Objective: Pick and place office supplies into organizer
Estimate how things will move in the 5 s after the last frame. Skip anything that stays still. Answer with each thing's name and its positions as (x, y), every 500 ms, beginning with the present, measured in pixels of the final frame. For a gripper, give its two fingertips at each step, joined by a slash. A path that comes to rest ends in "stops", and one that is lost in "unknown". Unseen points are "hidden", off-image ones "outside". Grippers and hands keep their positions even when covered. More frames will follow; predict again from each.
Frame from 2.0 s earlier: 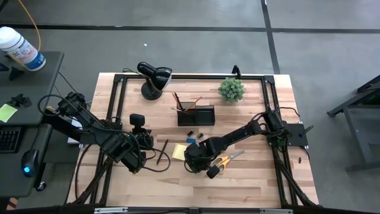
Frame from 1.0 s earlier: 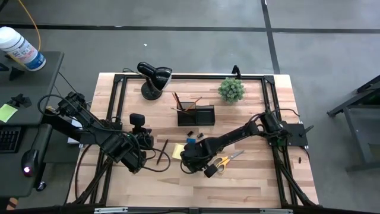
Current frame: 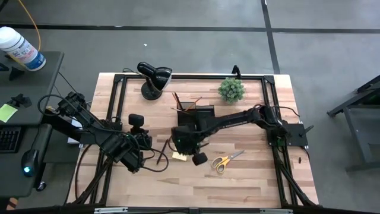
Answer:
black pen: hidden hidden (172, 98) (172, 95) (174, 100) (175, 102) (176, 102) (171, 105) (157, 112) stops
robot's left gripper: (148, 131)/(148, 131) (146, 137)/(146, 137) (145, 138)/(145, 138) (144, 138)/(144, 138) (144, 138)/(144, 138) (144, 138)/(144, 138) (144, 138)/(144, 138) (144, 139)/(144, 139) (144, 138)/(144, 138) (147, 134)/(147, 134) (149, 135)/(149, 135)
robot's right gripper: (188, 154)/(188, 153) (180, 128)/(180, 127) (166, 98)/(166, 97) (166, 95)/(166, 94) (166, 102)/(166, 101) (169, 100)/(169, 99) (171, 101)/(171, 101) (170, 102)/(170, 102) (172, 106)/(172, 106) (190, 127)/(190, 126) (201, 130)/(201, 130)

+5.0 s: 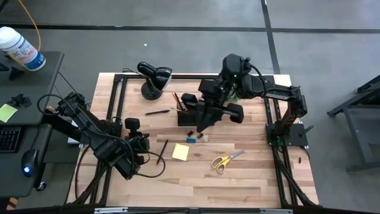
robot's left gripper: (149, 135)/(149, 135) (149, 135)/(149, 135) (150, 134)/(150, 134) (160, 138)/(160, 138) (162, 138)/(162, 138) (159, 146)/(159, 146) (156, 140)/(156, 140) (159, 152)/(159, 152) (157, 160)/(159, 164) stops
robot's right gripper: (201, 130)/(201, 130) (196, 129)/(195, 129) (195, 114)/(195, 114) (205, 119)/(205, 119) (213, 131)/(213, 131) (215, 136)/(215, 136) (209, 134)/(209, 134) (208, 136)/(209, 135) (206, 136)/(206, 136) (205, 139)/(205, 138) (205, 141)/(205, 140)

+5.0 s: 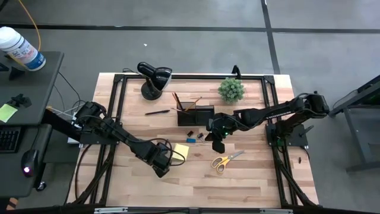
dark pen: (162, 152) (162, 152) (166, 151) (164, 146) (163, 136) hidden hidden hidden hidden hidden hidden
robot's left gripper: (156, 160)/(159, 164) (156, 159)/(158, 162) (158, 157)/(158, 158) (156, 155)/(156, 156) (153, 143)/(153, 143) (153, 115)/(154, 115) (155, 105)/(154, 105) (164, 103)/(164, 104) (163, 97)/(163, 97) stops

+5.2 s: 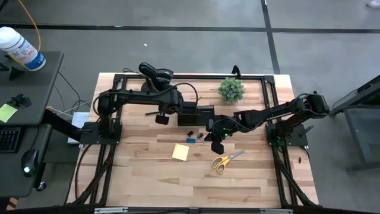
robot's left gripper: (163, 102)/(163, 102) (166, 103)/(166, 103) (170, 101)/(170, 101) (170, 101)/(170, 101) (171, 101)/(170, 103) (171, 103)/(170, 105) (167, 103)/(167, 105) (159, 108)/(159, 110) (161, 116)/(161, 118) (161, 112)/(160, 114) (157, 111)/(156, 113)

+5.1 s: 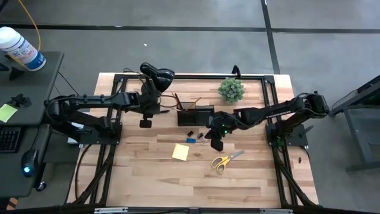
black pen: (157, 112) (157, 112) (157, 112) (157, 112) (157, 112) (157, 112) (156, 113) (162, 121) stops
robot's left gripper: (156, 111)/(156, 113) (151, 113)/(151, 115) (149, 110)/(149, 112) (148, 112)/(148, 114) (147, 114)/(147, 116) (146, 115)/(146, 116) (146, 117)/(146, 117) (149, 119)/(149, 120) (150, 123)/(150, 123) (161, 122)/(161, 122) (166, 120)/(167, 127)

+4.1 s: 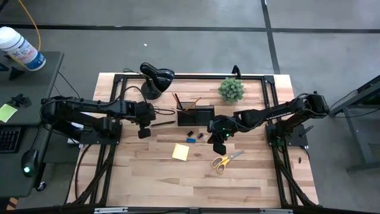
robot's left gripper: (151, 123)/(151, 123) (162, 122)/(162, 124) (167, 119)/(168, 127) (170, 119)/(171, 126) (172, 120)/(173, 127) (171, 122)/(171, 126) (171, 124)/(171, 125) (172, 126)/(172, 126) (171, 128)/(171, 128) (172, 128)/(172, 130) (173, 124)/(172, 129)

